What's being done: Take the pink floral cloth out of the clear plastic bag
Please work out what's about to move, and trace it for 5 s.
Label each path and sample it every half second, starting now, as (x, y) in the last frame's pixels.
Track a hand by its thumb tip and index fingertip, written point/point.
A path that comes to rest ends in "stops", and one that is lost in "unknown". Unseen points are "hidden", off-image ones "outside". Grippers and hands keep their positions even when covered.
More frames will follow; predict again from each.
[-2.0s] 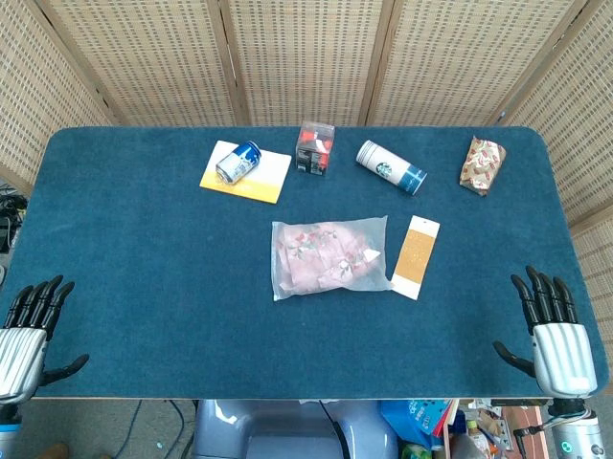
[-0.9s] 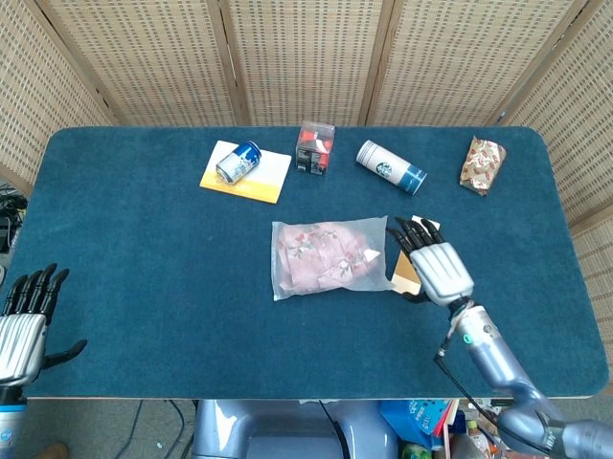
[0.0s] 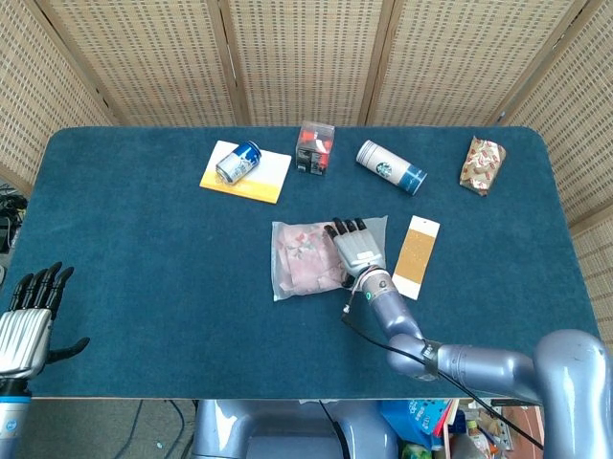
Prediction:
pink floral cloth: (326, 257) (325, 258) (322, 262) (308, 277) (281, 271) (267, 264) (264, 263) (262, 264) (259, 266) (256, 269) (255, 270)
clear plastic bag: (330, 257) (330, 258) (328, 260) (314, 275) (289, 271) (275, 266) (273, 265) (271, 266) (269, 268) stops
left robot hand: (89, 339)/(73, 268) (89, 339)/(73, 268) (93, 338)/(78, 267) (112, 323)/(104, 252) (162, 296)/(168, 238) (195, 281)/(208, 233) (210, 279)/(223, 231) (219, 283)/(234, 231) (225, 283)/(236, 232) (224, 272)/(232, 240) (224, 267)/(230, 242)
right robot hand: (345, 284)/(326, 228) (344, 282)/(326, 229) (342, 279)/(327, 243) (330, 287)/(316, 259) (306, 284)/(297, 258) (293, 280)/(288, 255) (291, 280)/(286, 255) (287, 281)/(282, 256) (283, 282)/(279, 257) (285, 283)/(281, 259) (288, 282)/(283, 257)

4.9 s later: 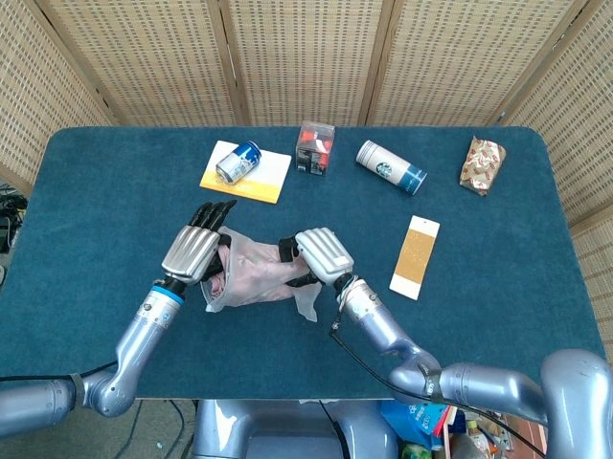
pink floral cloth: (255, 271) (257, 268) (257, 265) (266, 258) (278, 258) (286, 262) (287, 266) (285, 267) (284, 266) (284, 264) (284, 256)
clear plastic bag: (264, 271) (268, 267) (264, 264) (271, 259) (283, 259) (290, 261) (290, 264) (288, 265) (288, 264) (293, 264) (313, 257)
left robot hand: (223, 268)/(230, 243) (227, 263)/(234, 240) (238, 255)/(248, 234) (254, 248)/(265, 226) (268, 248)/(279, 226) (276, 253)/(289, 230) (279, 259)/(291, 236) (277, 262)/(289, 239) (274, 262)/(285, 239) (269, 258)/(280, 236) (250, 241)/(260, 219)
right robot hand: (287, 283)/(284, 259) (293, 274)/(283, 246) (349, 294)/(328, 240) (378, 288)/(357, 259) (369, 289)/(343, 289) (347, 285)/(321, 295) (335, 281)/(310, 290) (333, 277)/(310, 287) (333, 275)/(315, 279) (336, 277)/(323, 276) (362, 269)/(349, 271)

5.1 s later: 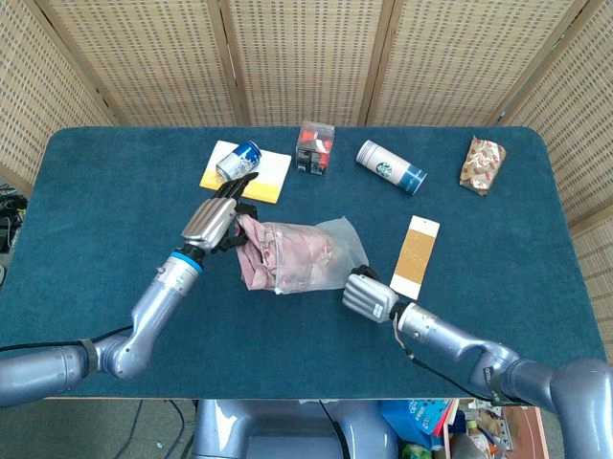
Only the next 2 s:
pink floral cloth: (284, 254) (190, 234) (134, 235) (143, 247) (143, 249)
clear plastic bag: (317, 256) (372, 243) (385, 249) (372, 245) (368, 251)
left robot hand: (246, 238)/(256, 216) (159, 204)/(166, 181) (97, 202)/(102, 180) (102, 222)/(84, 154) (92, 239)/(73, 167)
right robot hand: (367, 268)/(354, 271) (437, 255)/(424, 258) (447, 257)/(435, 259) (451, 235)/(430, 240) (451, 229)/(429, 239)

